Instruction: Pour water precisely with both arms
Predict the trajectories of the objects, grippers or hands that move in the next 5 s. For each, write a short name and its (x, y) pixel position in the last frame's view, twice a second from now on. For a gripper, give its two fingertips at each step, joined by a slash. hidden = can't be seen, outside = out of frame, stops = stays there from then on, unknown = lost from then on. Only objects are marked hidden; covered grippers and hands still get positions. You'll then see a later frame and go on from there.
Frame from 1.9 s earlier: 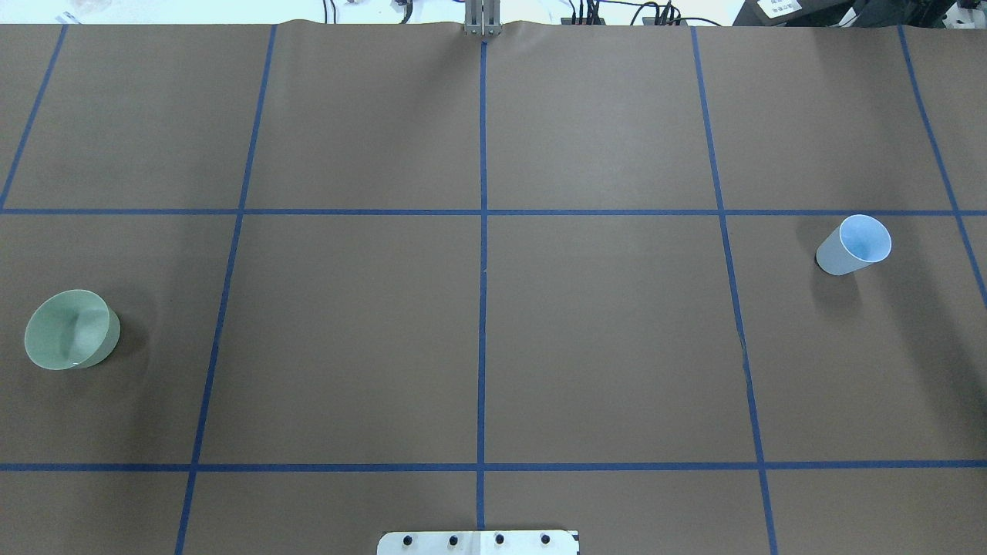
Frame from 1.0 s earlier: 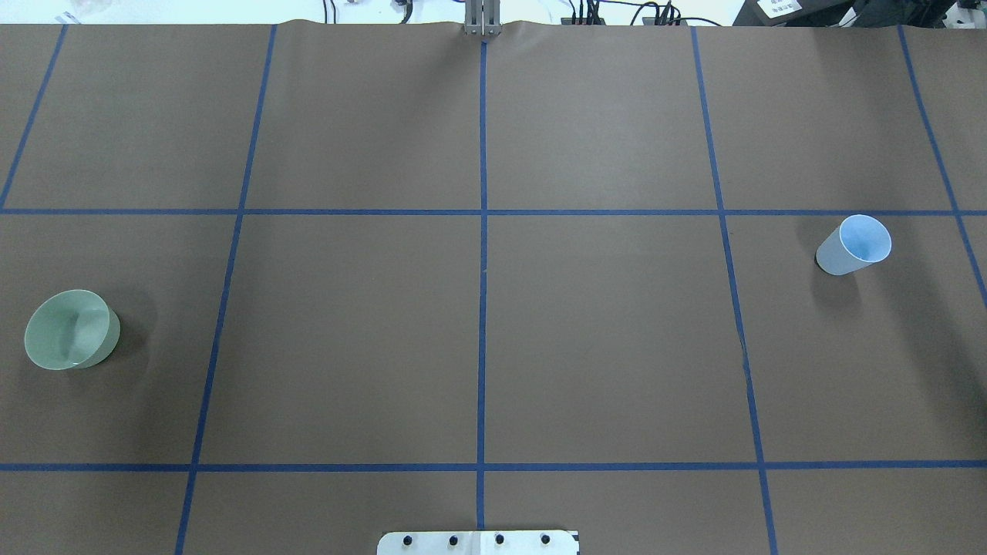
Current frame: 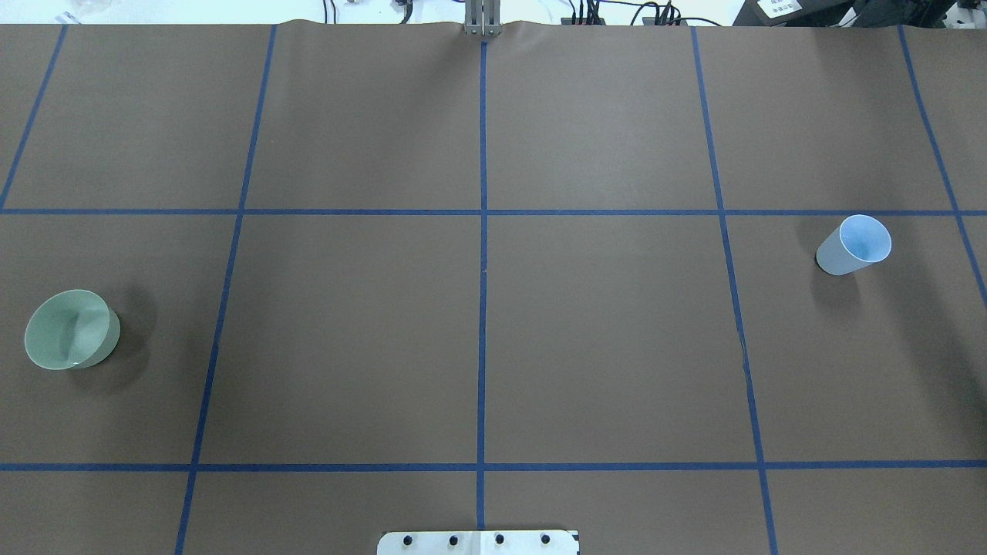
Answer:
pale green bowl: (72, 330) (72, 330) (72, 330) (72, 330) (96, 330) (163, 288) (289, 242) (434, 243) (491, 260) (493, 270) (493, 270)
robot's left gripper: outside outside/(39, 237) (0, 305)/(52, 313) (26, 325)/(55, 331) (55, 325)/(56, 326) (121, 283)/(122, 284) (249, 238)/(250, 238) (394, 245)/(395, 244) (454, 262)/(455, 262) (452, 270)/(459, 269) (431, 256)/(472, 251)

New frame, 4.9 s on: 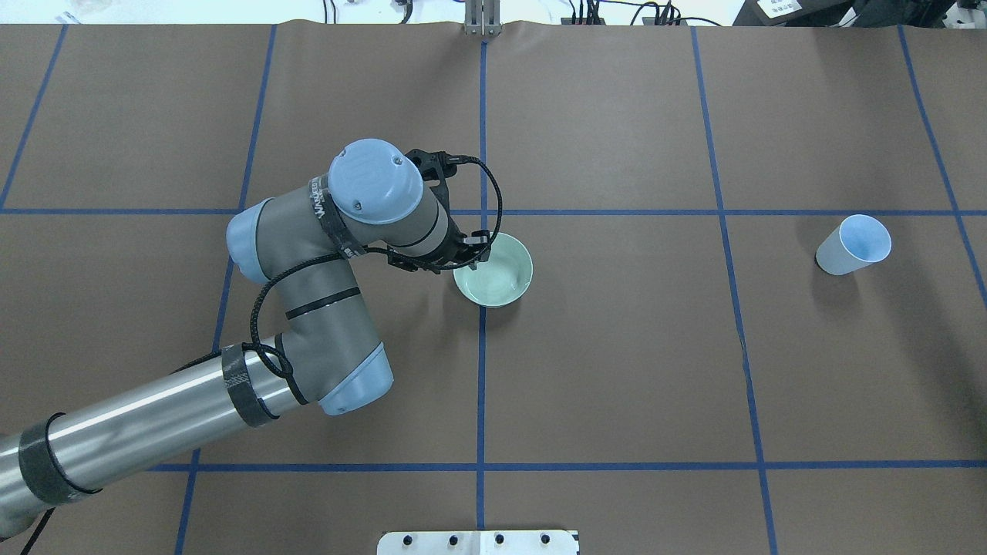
light blue cup: (854, 245) (854, 245) (854, 245) (854, 245) (854, 245) (854, 245) (854, 245) (854, 245) (854, 245) (864, 247) (874, 248)
robot's left gripper: (441, 266)/(469, 262) (396, 234)/(458, 230) (272, 202)/(337, 208) (83, 162)/(148, 181) outside outside stops
robot's right gripper: outside outside (985, 162)/outside (890, 171)/(962, 185) (839, 180)/(912, 199) (800, 211)/(869, 233) (799, 232)/(860, 258) (808, 236)/(865, 265) (819, 241)/(873, 273) (832, 242)/(884, 274) (853, 233)/(902, 263)

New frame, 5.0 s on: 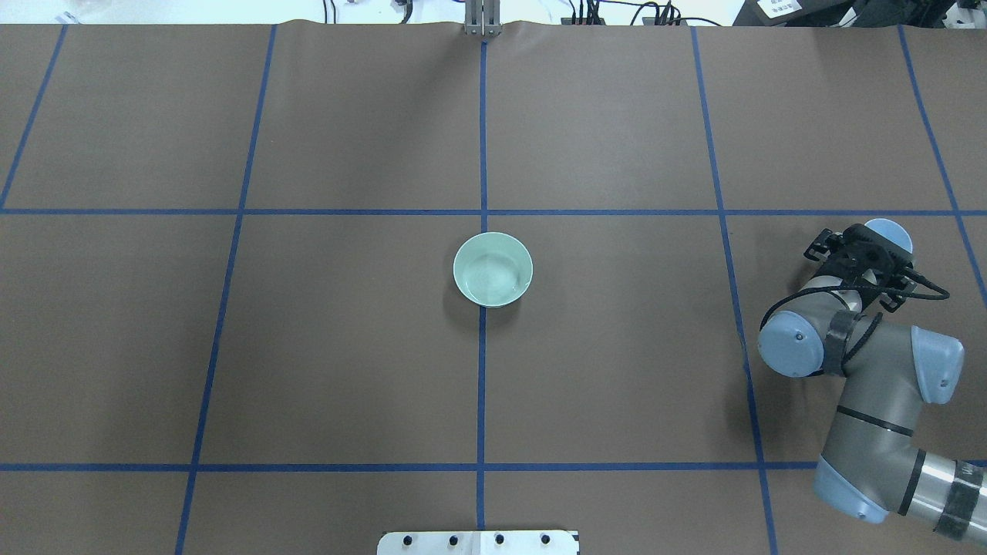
light blue cup: (874, 248) (874, 231) (873, 213) (837, 197) (778, 196) (736, 202) (695, 213) (661, 226) (626, 235) (593, 236) (565, 238)
robot's right gripper: (853, 234)/(902, 263) (865, 219)/(906, 245) (861, 197)/(902, 223) (816, 181)/(859, 202) (754, 182)/(797, 195) (706, 194)/(749, 193) (663, 218)/(702, 203) (628, 241)/(660, 214) (599, 254)/(625, 221) (570, 255)/(597, 222) (541, 258)/(569, 223)

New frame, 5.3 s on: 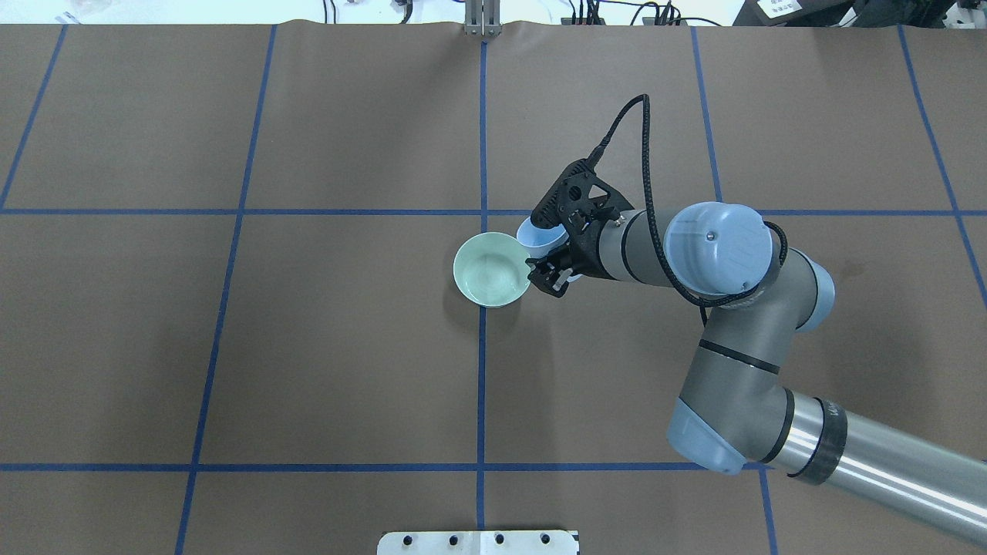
light blue cup: (549, 242) (543, 248) (541, 253) (540, 258) (537, 261) (534, 265) (528, 260) (524, 244) (525, 214) (526, 184) (558, 156)
robot's right gripper: (531, 261)/(558, 225) (522, 264)/(549, 227) (521, 270)/(547, 232) (522, 276)/(548, 236) (517, 279)/(542, 239) (517, 281)/(541, 240) (513, 278)/(537, 236) (502, 267)/(528, 226) (487, 238)/(521, 203) (490, 195)/(535, 176) (515, 150)/(564, 147)

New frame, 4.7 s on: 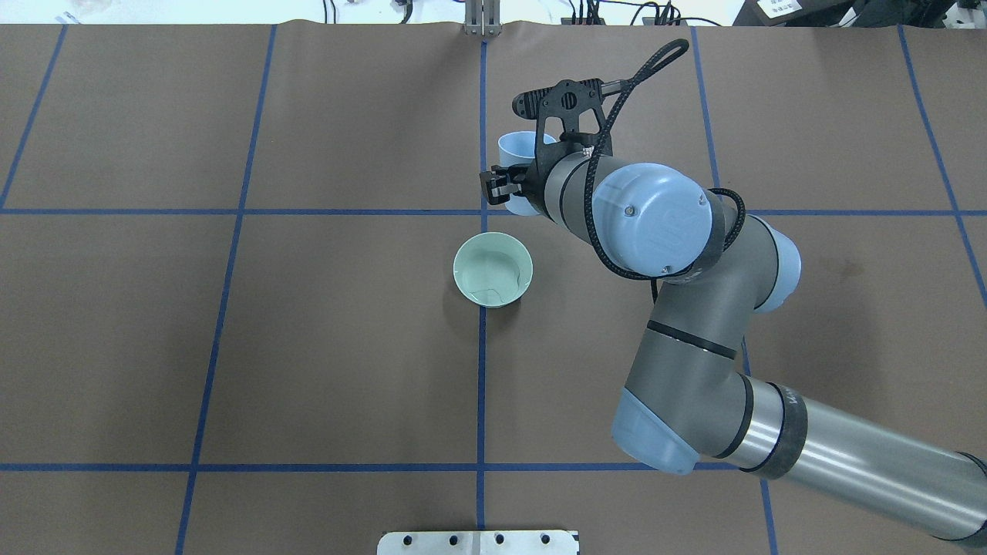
light blue cup: (526, 171) (583, 145) (685, 143) (783, 169) (814, 198) (832, 221) (831, 230) (824, 231) (828, 234) stops
robot's right gripper: (496, 173)/(544, 162) (547, 138)/(597, 140) (652, 129)/(700, 139) (756, 156)/(802, 170) (803, 189)/(848, 202) (816, 204)/(860, 217) (805, 208)/(863, 227) (788, 223)/(845, 241) (802, 240)/(862, 257) (787, 253)/(847, 269) (751, 259)/(813, 272)

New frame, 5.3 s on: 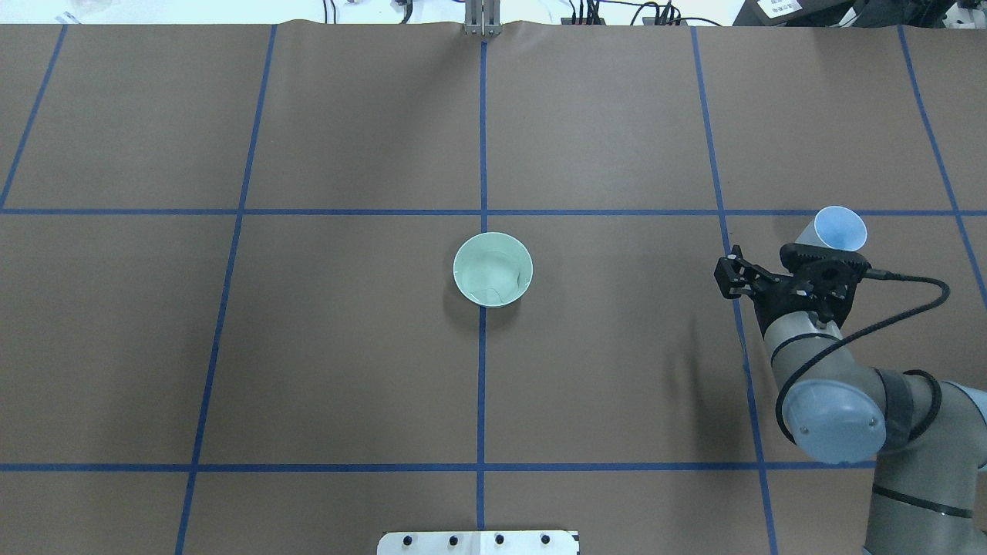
pale green bowl: (493, 270) (493, 270) (493, 270) (493, 270) (493, 270) (493, 270) (493, 270) (496, 267) (478, 238) (397, 216) (258, 230)
robot's left gripper: outside outside/(10, 131) (103, 132)/(169, 132) (243, 162)/(309, 160) (342, 203)/(404, 202) (395, 242)/(453, 241) (430, 257)/(481, 253) (456, 268)/(466, 267) (453, 240)/(455, 240) (367, 209)/(369, 209) (218, 219)/(219, 219)
robot's right gripper: (737, 248)/(801, 258) (754, 187)/(821, 189) (856, 129)/(927, 115) outside outside outside stops

